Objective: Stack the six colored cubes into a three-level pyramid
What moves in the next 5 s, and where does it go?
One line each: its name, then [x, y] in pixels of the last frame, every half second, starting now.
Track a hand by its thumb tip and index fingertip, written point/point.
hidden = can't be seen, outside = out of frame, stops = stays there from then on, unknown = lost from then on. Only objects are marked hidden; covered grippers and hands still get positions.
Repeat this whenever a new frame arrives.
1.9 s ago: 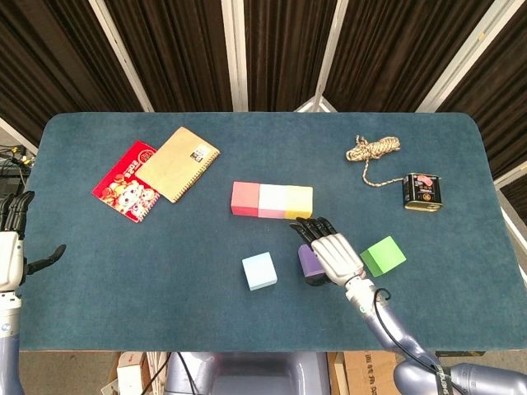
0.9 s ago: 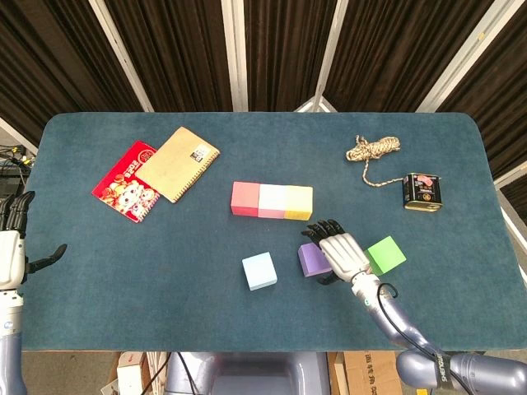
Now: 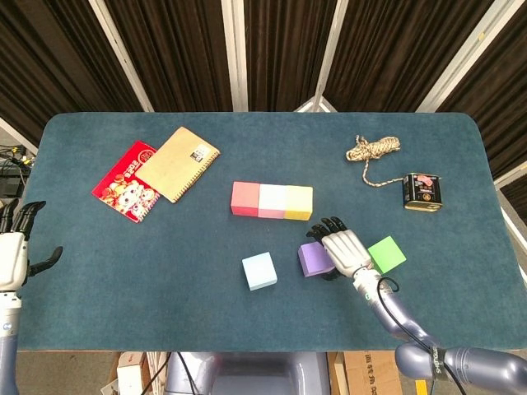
purple cube: [315, 259] [315, 258] [314, 256] [313, 254] [317, 246] [312, 217] [274, 196] [260, 186] stops
left robot hand: [61, 248]/[44, 202] [51, 251]/[36, 207] [51, 252]/[34, 208] [52, 251]/[33, 206] [51, 249]/[32, 204] [48, 250]/[29, 203] [48, 250]/[30, 203] [44, 250]/[26, 202] stops
right robot hand: [323, 276]/[307, 235] [321, 272]/[308, 236] [319, 270]/[307, 237] [317, 268]/[306, 236] [322, 262]/[310, 227] [316, 234]/[305, 196] [279, 212]/[268, 174] [263, 200]/[256, 164] [257, 197]/[252, 162] stops

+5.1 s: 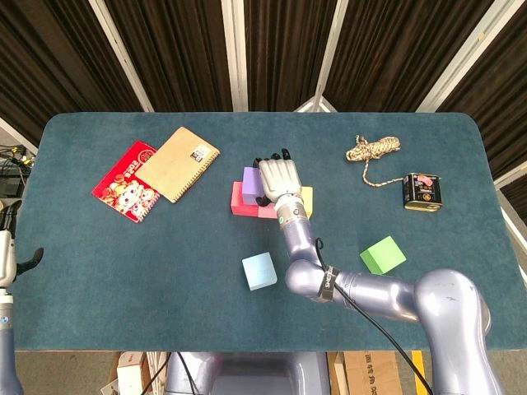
right robot hand: [257, 199]/[254, 165] [255, 199]/[254, 165] [253, 201]/[251, 167] [254, 201]/[252, 167] [257, 201]/[255, 168] [257, 202]/[255, 169] [256, 202]/[255, 169] [257, 204]/[254, 166] [257, 210]/[251, 163] [278, 217]/[270, 161] [331, 221]/[325, 157]

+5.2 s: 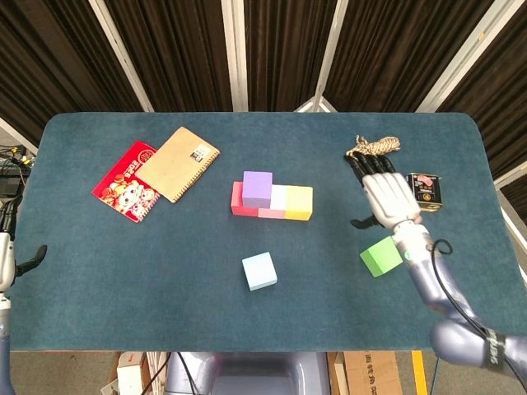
green cube: [383, 256] [383, 256] [383, 256] [383, 256] [383, 256] [383, 256] [382, 255] [382, 253] [382, 252] [387, 236] [380, 207]
left robot hand: [44, 246]/[21, 196] [35, 244]/[5, 196] [34, 242]/[0, 196] [35, 241]/[0, 196] [36, 242]/[0, 196] [39, 242]/[2, 195] [38, 243]/[0, 196] [40, 244]/[2, 196] stops
right robot hand: [352, 222]/[347, 156] [391, 247]/[375, 192] [401, 270]/[380, 217] [395, 276]/[373, 229] [393, 272]/[373, 232] [385, 275]/[365, 239] [385, 272]/[365, 239] [385, 269]/[367, 239] [386, 268]/[368, 239] [390, 252]/[376, 221] [381, 223]/[374, 188]

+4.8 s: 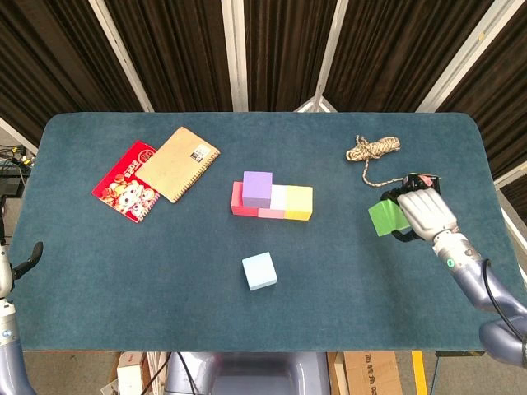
green cube: [390, 216] [366, 194] [343, 197] [312, 195] [298, 191] [290, 190] [292, 188] [289, 188] stops
left robot hand: [40, 243]/[5, 196] [41, 242]/[6, 196] [37, 239]/[2, 193] [37, 239]/[1, 193] [34, 238]/[0, 195] [30, 238]/[0, 197] stops
right robot hand: [393, 233]/[382, 198] [364, 209]/[361, 174] [341, 212]/[337, 177] [310, 210]/[305, 176] [296, 206]/[291, 172] [287, 204]/[282, 171] [289, 203]/[284, 169] [286, 203]/[281, 169] stops

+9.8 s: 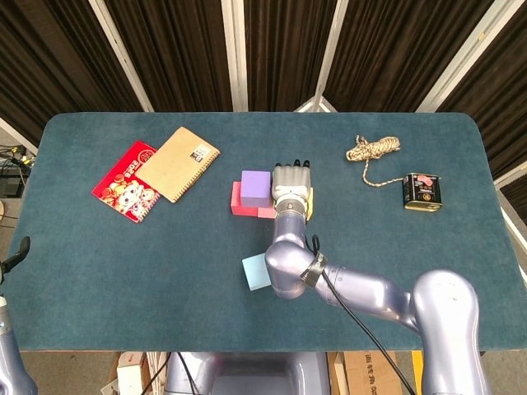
right robot hand: [284, 207]/[278, 165] [283, 207]/[278, 165] [283, 207]/[278, 165] [282, 207]/[278, 165] [281, 208]/[277, 164] [280, 209]/[276, 163] [281, 210]/[278, 160] [300, 203]/[300, 151] [353, 220]/[352, 167] [365, 279]/[355, 230] [341, 322]/[321, 273]

